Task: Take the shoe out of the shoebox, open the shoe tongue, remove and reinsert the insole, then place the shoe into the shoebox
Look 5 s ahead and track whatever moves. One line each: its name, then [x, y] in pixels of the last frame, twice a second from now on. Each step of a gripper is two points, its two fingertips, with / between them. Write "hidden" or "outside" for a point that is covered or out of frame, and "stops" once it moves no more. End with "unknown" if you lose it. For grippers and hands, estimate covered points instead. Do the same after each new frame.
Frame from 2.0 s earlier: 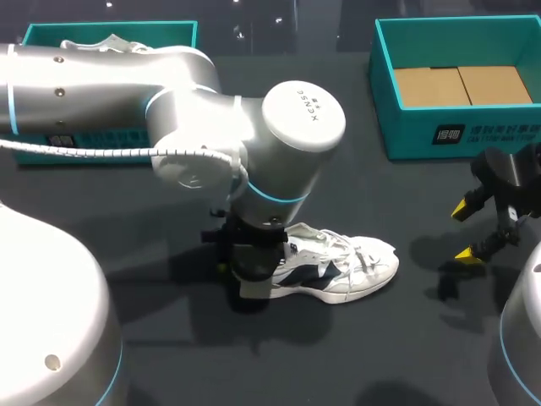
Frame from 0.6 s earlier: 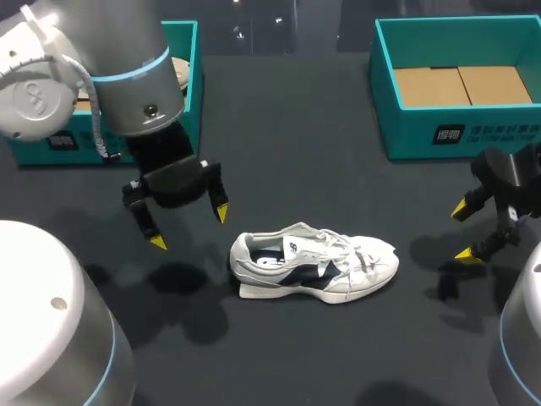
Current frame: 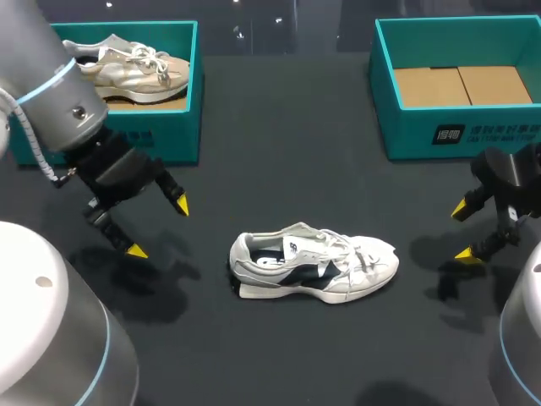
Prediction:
robot's left gripper: [183, 218]/[147, 255] [171, 216]/[145, 260] [160, 234]/[142, 278] [150, 248]/[137, 291] [159, 253]/[150, 296] [168, 253]/[161, 295] [187, 252]/[185, 293] [208, 249]/[210, 290] [223, 249]/[224, 289] [236, 249]/[238, 289] [246, 248]/[248, 288]

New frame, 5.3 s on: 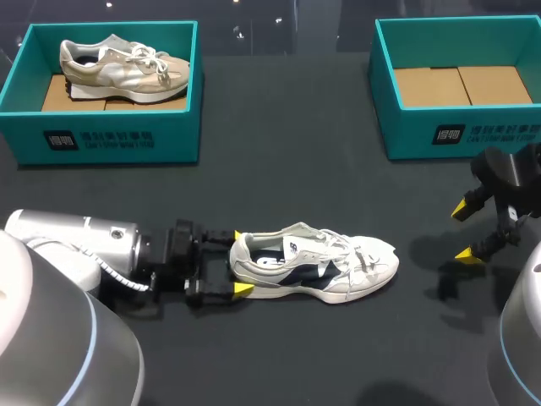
robot's left gripper: [252, 248]/[253, 287] [262, 251]/[262, 289] [267, 253]/[266, 289] [265, 246]/[263, 281] stops
robot's right gripper: [459, 261]/[456, 223] [459, 261]/[456, 223] [459, 261]/[456, 223] [459, 261]/[456, 223] [459, 261]/[456, 223] [453, 251]/[454, 216] [399, 243]/[424, 215] [369, 244]/[408, 222] [357, 237]/[402, 223] [319, 227]/[369, 222] [286, 227]/[336, 219]

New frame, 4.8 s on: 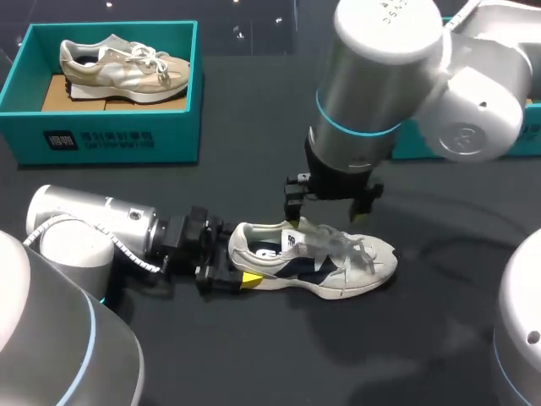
robot's right gripper: [296, 224]/[346, 219] [281, 228]/[331, 218] [271, 227]/[320, 219] [266, 235]/[313, 224] [271, 242]/[315, 229] [275, 251]/[314, 237] [283, 255]/[312, 243] [292, 253]/[310, 245] [301, 247]/[317, 241] [322, 239]/[324, 238] [343, 232]/[344, 232]

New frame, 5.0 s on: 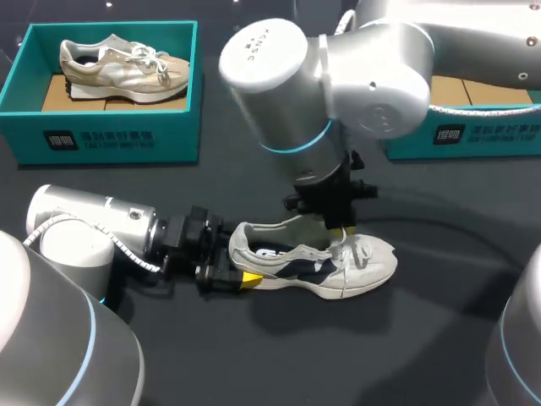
robot's right gripper: [343, 232]/[344, 232] [350, 232]/[351, 232] [360, 240]/[362, 240] [366, 243]/[372, 243] [360, 242]/[393, 243] [353, 223]/[382, 219] [318, 209]/[350, 195] [303, 210]/[313, 201] [306, 209]/[306, 209] [285, 215]/[285, 215] [283, 221]/[283, 221]

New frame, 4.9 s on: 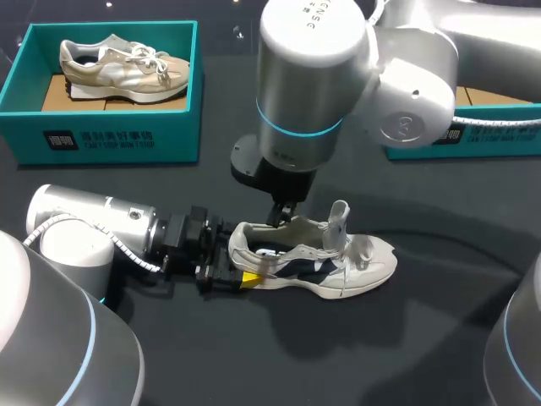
robot's right gripper: [283, 221]/[283, 221] [280, 233]/[280, 233] [281, 240]/[281, 240] [280, 242]/[280, 242] [290, 248]/[290, 248] [301, 253]/[301, 253] [298, 255]/[300, 245] [298, 263]/[301, 250] [296, 266]/[299, 252] [296, 265]/[298, 256] [294, 272]/[297, 263]

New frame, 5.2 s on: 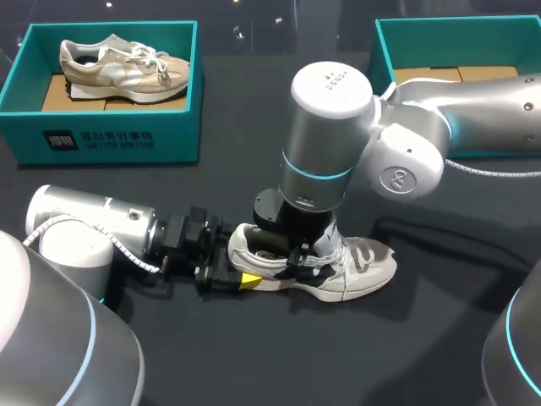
black insole with white logo: [304, 263] [305, 262] [308, 260] [313, 257] [318, 254] [320, 252] [311, 249] [300, 245] [288, 244] [282, 243] [282, 242]
robot's right gripper: [294, 273]/[297, 265] [296, 270]/[297, 267] [303, 272]/[304, 271] [312, 262]/[312, 261] [322, 259]/[323, 258] [323, 250]/[323, 248] [314, 242]/[314, 240] [299, 235]/[299, 233] [283, 235]/[283, 233] [278, 239]/[274, 227] [280, 233]/[277, 221]

